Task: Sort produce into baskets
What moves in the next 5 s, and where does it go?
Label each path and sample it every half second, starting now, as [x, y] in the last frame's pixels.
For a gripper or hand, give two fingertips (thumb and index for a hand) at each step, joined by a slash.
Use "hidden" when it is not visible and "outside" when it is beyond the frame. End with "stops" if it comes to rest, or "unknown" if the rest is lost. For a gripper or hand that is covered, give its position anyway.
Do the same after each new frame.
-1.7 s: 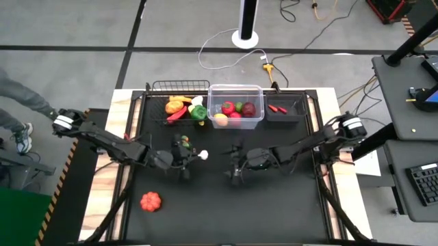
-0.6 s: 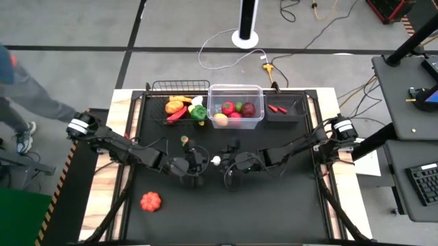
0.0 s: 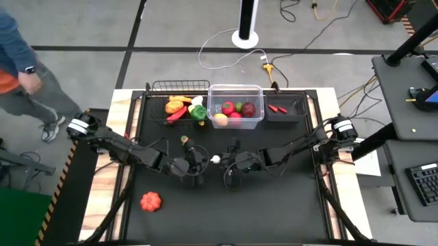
white garlic bulb: [216, 159] [228, 144] [253, 111] hidden hidden hidden hidden [271, 103] stops
left gripper: [209, 154]/[209, 168] [197, 149]/[199, 164] [186, 146]/[198, 159] [185, 146]/[198, 158] [185, 146]/[198, 158] [185, 147]/[199, 158] [186, 148]/[200, 158] [188, 150]/[201, 158] stops
right gripper: [216, 156]/[217, 163] [229, 141]/[229, 148] [254, 107]/[253, 114] [270, 100]/[269, 107] [270, 100]/[269, 107] [270, 99]/[268, 109] [268, 102]/[265, 115] [265, 110]/[261, 124] stops
hand on the left: [40, 87]/[33, 94] [41, 89]/[40, 97] [75, 78]/[75, 85] [180, 61]/[177, 68] [310, 40]/[305, 48] outside outside outside outside outside outside
hand on the right: outside [56, 32]/[60, 35] [105, 28]/[109, 29] [194, 4]/[198, 5] outside outside outside outside outside outside outside

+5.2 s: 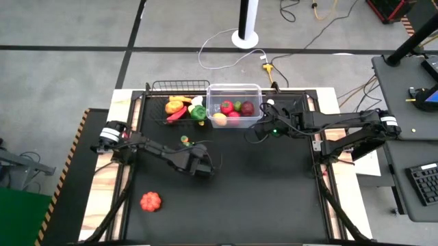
purple shallot: hidden hidden hidden hidden [218, 160] [228, 166] [234, 168] [235, 168] [234, 169] [233, 158] [254, 115]
left gripper: [190, 151]/[200, 155] [192, 152]/[197, 154] [193, 152]/[198, 155] [199, 153]/[203, 156] [216, 158]/[218, 163] [225, 165]/[227, 170] [231, 166]/[232, 171] [232, 166]/[233, 171] [232, 165]/[233, 172] [213, 158]/[220, 172] [200, 158]/[212, 172]
right gripper: [264, 111]/[260, 126] [264, 111]/[260, 126] [264, 112]/[260, 127] [260, 116]/[257, 132] [247, 135]/[246, 154] [241, 152]/[247, 171] [238, 159]/[246, 177] [234, 162]/[241, 175] [234, 165]/[237, 170] [233, 155]/[235, 161] [255, 113]/[255, 119]

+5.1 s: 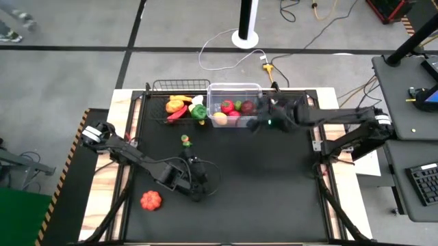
purple shallot: [260, 104] [272, 108] hidden hidden hidden hidden hidden hidden hidden hidden hidden
left gripper: [197, 158]/[209, 172] [196, 159]/[209, 172] [196, 159]/[209, 172] [196, 159]/[209, 172] [196, 159]/[209, 172] [194, 155]/[207, 167] [191, 151]/[205, 161] [188, 148]/[202, 157] [185, 146]/[198, 152] [182, 143]/[195, 148] [183, 143]/[193, 147]
right gripper: [261, 101]/[260, 107] [272, 105]/[272, 111] [273, 108]/[273, 113] [274, 107]/[273, 114] [274, 105]/[271, 116] [270, 105]/[267, 118] [266, 106]/[261, 121] [265, 108]/[260, 123] stops

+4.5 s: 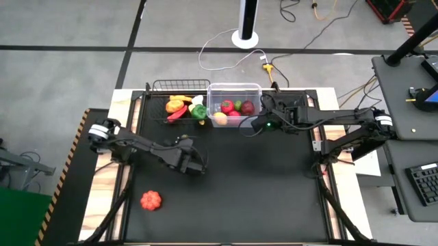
left gripper: [182, 143]/[195, 148] [183, 143]/[193, 147] [183, 143]/[192, 146] [183, 143]/[190, 146] [185, 144]/[191, 147] [187, 145]/[193, 148] [191, 148]/[195, 151] [201, 158]/[204, 162] [211, 168]/[212, 173] [218, 174]/[217, 180] [219, 174]/[219, 180]
right gripper: [266, 110]/[261, 124] [266, 110]/[261, 125] [266, 110]/[261, 125] [266, 111]/[261, 125] [263, 113]/[258, 128] [260, 116]/[256, 132] [255, 122]/[252, 138] [243, 143]/[242, 157] [231, 163]/[233, 176] [222, 174]/[225, 186] [220, 172]/[222, 183]

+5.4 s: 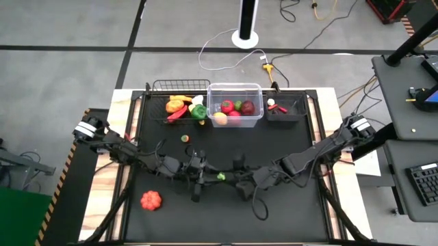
small green vegetable: [221, 176] [221, 176] [222, 176] [228, 146] hidden hidden hidden hidden hidden hidden hidden
left gripper: [220, 174]/[219, 180] [220, 173]/[220, 180] [222, 169]/[221, 183] [217, 168]/[217, 183] [205, 163]/[209, 178] [190, 154]/[200, 171] [184, 151]/[196, 167] [178, 150]/[193, 163] stops
right gripper: [220, 173]/[222, 181] [221, 174]/[222, 180] [222, 173]/[223, 179] [230, 144]/[229, 150] [248, 116]/[246, 123] [270, 105]/[268, 111] [279, 109]/[277, 114] stops

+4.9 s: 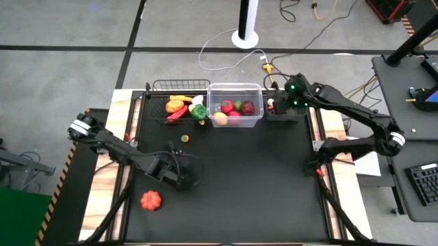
small red-yellow-green vegetable: [185, 139] [185, 139] [185, 139] [185, 139] [185, 139] [185, 139] [185, 139] [188, 141] [193, 149] [199, 155] [203, 160]
left gripper: [180, 148]/[194, 162] [182, 143]/[194, 155] [182, 138]/[193, 148] [181, 136]/[191, 145] [182, 135]/[191, 144] [183, 135]/[190, 143] [183, 136]/[188, 142] [185, 138]/[190, 144] [191, 146]/[194, 153] [198, 152]/[199, 159] [203, 156]/[203, 164]
right gripper: [281, 108]/[279, 117] [277, 106]/[275, 118] [275, 105]/[272, 118] [274, 105]/[272, 119] [274, 105]/[272, 119] [274, 105]/[272, 119] [274, 105]/[272, 119] [274, 106]/[271, 120] [267, 113]/[265, 129] [256, 132]/[254, 150] [247, 147]/[246, 167]

